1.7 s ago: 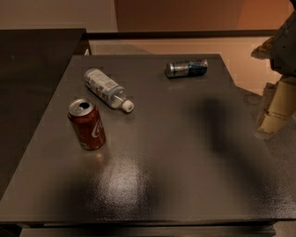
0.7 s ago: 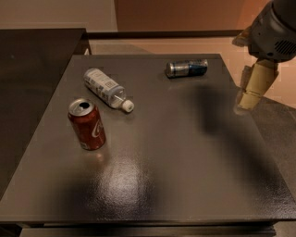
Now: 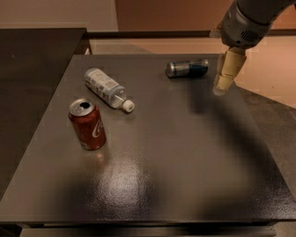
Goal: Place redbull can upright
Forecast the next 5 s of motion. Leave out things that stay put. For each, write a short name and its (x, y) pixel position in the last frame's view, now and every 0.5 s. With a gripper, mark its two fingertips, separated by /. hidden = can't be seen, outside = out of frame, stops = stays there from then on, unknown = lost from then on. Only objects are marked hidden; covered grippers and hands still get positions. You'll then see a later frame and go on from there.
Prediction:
blue and silver Red Bull can: (187, 69) (187, 69) (187, 69) (187, 69) (187, 69) (187, 69) (187, 69) (187, 69) (189, 66) (192, 61) (195, 57)
robot gripper: (218, 93)/(210, 35) (206, 88)/(198, 35) (199, 87)/(191, 37) (197, 88)/(188, 41) (197, 89)/(187, 44) (197, 89)/(185, 46) (197, 90)/(184, 49) (196, 89)/(185, 55) (198, 82)/(189, 56) (200, 73)/(193, 53) (203, 64)/(197, 50)

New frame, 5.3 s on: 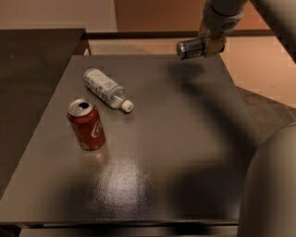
blue and silver Red Bull can: (201, 47) (207, 41) (210, 55) (208, 79) (205, 87) (205, 81) (204, 75) (202, 70) (200, 65) (197, 64) (195, 72)
robot gripper: (209, 56)/(202, 41) (218, 49)/(210, 33) (224, 58)/(212, 42) (218, 76)/(212, 66) (206, 75)/(220, 77) (203, 70)/(217, 71) (200, 65)/(215, 65) (196, 63)/(212, 61) (191, 61)/(210, 56) (188, 62)/(208, 56) (186, 71)/(206, 65)

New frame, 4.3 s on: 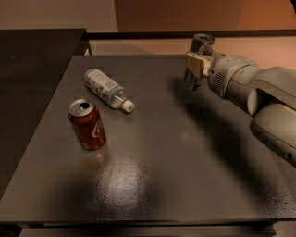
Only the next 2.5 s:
blue and silver Red Bull can: (198, 62) (196, 70) (194, 78) (190, 83) (185, 84) (185, 84)
robot gripper: (188, 59)/(208, 54) (186, 68)/(207, 62) (184, 77)/(205, 70) (180, 82)/(201, 75) (175, 82)/(198, 75) (165, 88)/(206, 71)

